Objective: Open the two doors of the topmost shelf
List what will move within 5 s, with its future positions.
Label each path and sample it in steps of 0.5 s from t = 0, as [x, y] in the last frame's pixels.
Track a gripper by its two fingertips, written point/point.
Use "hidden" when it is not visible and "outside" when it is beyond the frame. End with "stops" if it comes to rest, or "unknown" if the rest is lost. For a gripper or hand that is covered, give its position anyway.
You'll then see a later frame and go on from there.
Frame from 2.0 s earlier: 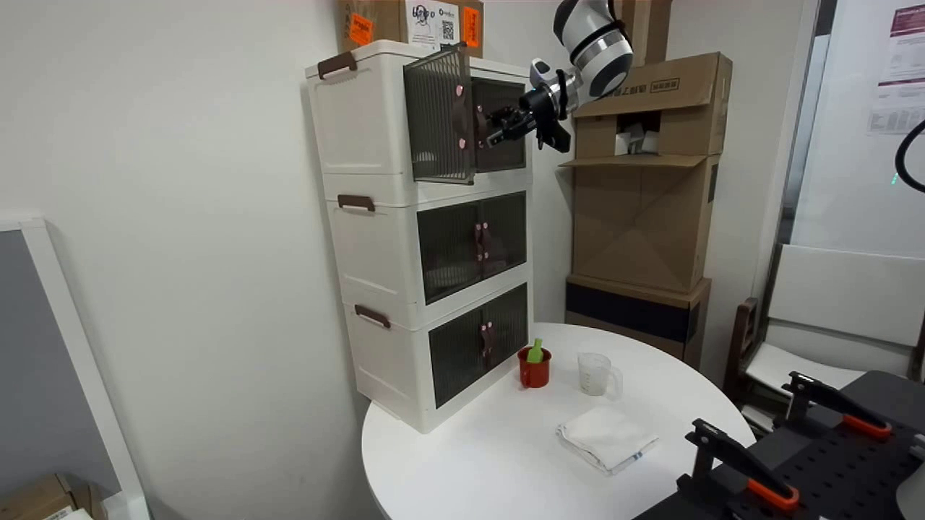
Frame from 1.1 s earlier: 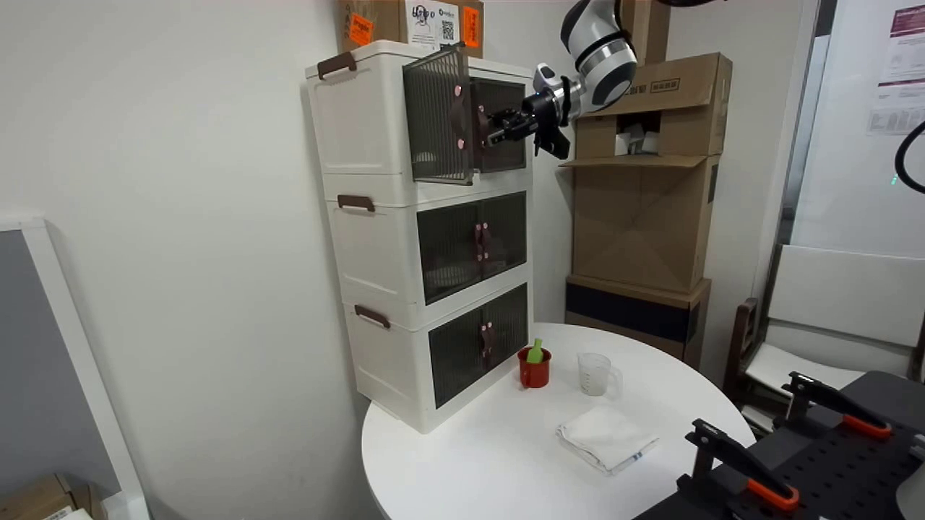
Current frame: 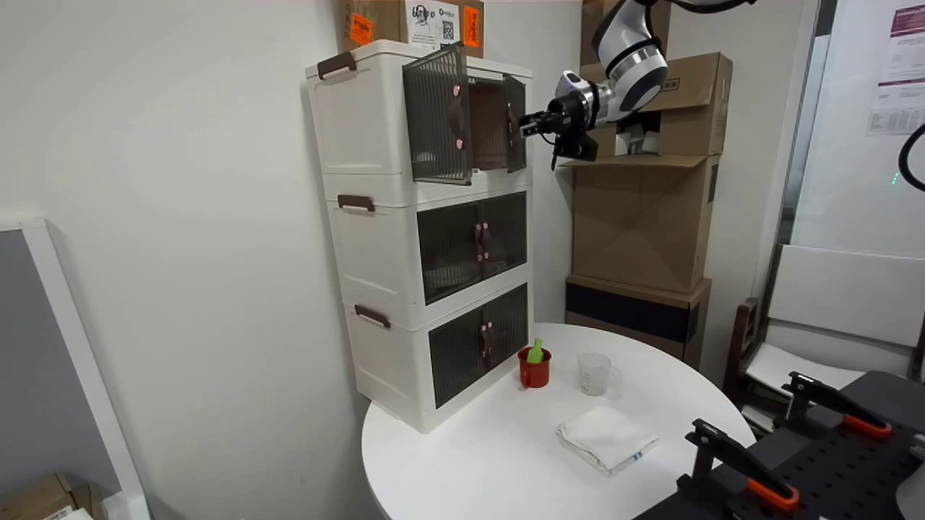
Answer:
gripper: [500, 136]/[519, 137] [505, 133]/[518, 127] [497, 110]/[496, 102] [505, 72]/[493, 60] [530, 71]/[508, 59] [545, 66]/[519, 55] [527, 65]/[491, 51] [532, 64]/[493, 52] [533, 66]/[496, 55] [512, 80]/[479, 65] [507, 74]/[474, 59]

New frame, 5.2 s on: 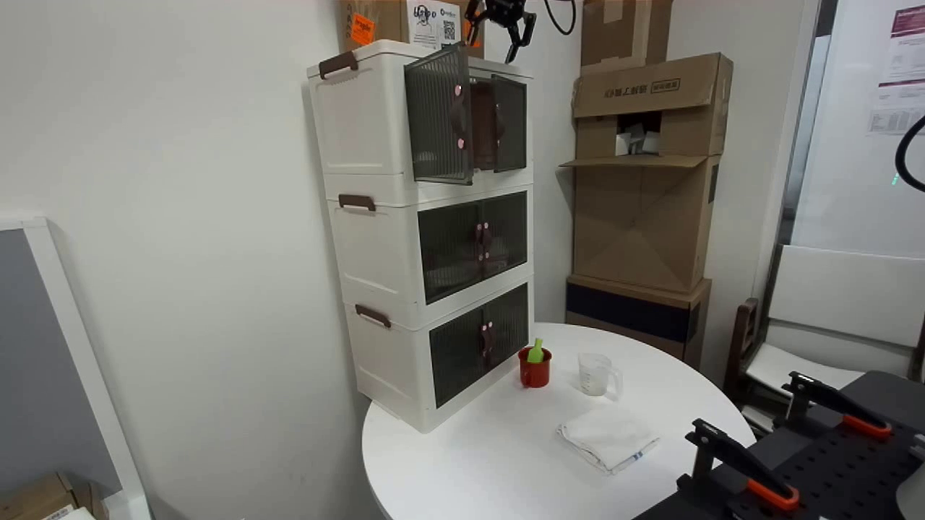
smoky ribbed cabinet door: [510, 124] [510, 124] [510, 124] [509, 124] [508, 124] [507, 124] [507, 124] [507, 124] [507, 124] [520, 123] [538, 122]
gripper: [506, 63]/[472, 46] [505, 49]/[469, 30] [529, 56]/[492, 41] [538, 87]/[502, 75] [536, 103]/[499, 91] [528, 74]/[491, 59] [529, 70]/[491, 56] [525, 84]/[488, 70] [517, 99]/[481, 86] [540, 110]/[504, 101] [571, 113]/[535, 106]

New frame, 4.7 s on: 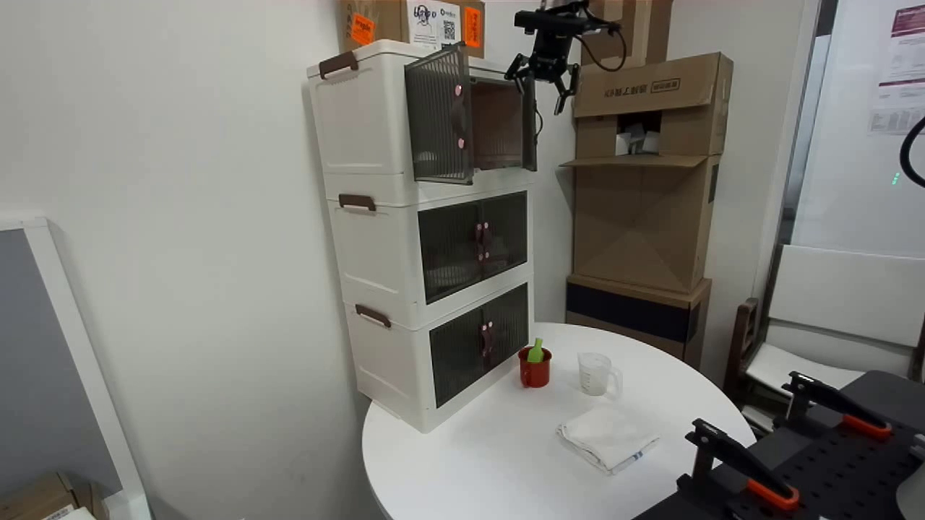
smoky ribbed cabinet door: [529, 123] [547, 121] [551, 121] [554, 121] [554, 121] [554, 121] [555, 122] [558, 122] [561, 123] [550, 121] [538, 121]
gripper: [555, 116]/[519, 109] [581, 109]/[545, 102] [585, 108]/[549, 102] [593, 84]/[556, 73] [596, 46]/[558, 34] [567, 44]/[530, 30] [561, 92]/[525, 87] [588, 108]/[553, 109] [589, 103]/[553, 103] [563, 112]/[527, 107] [509, 183]/[474, 183]

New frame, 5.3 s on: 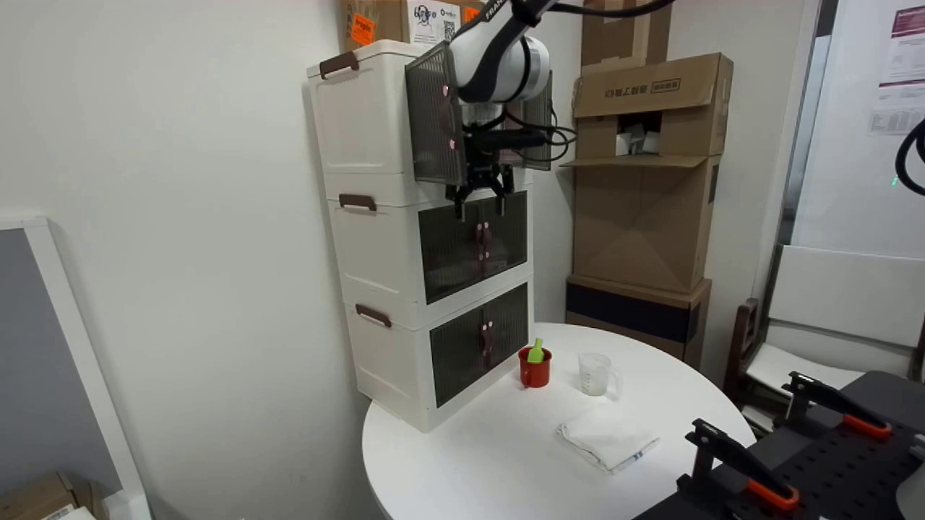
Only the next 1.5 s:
gripper: [499, 214]/[464, 221] [513, 242]/[479, 248] [546, 217]/[518, 230] [555, 163]/[526, 173]

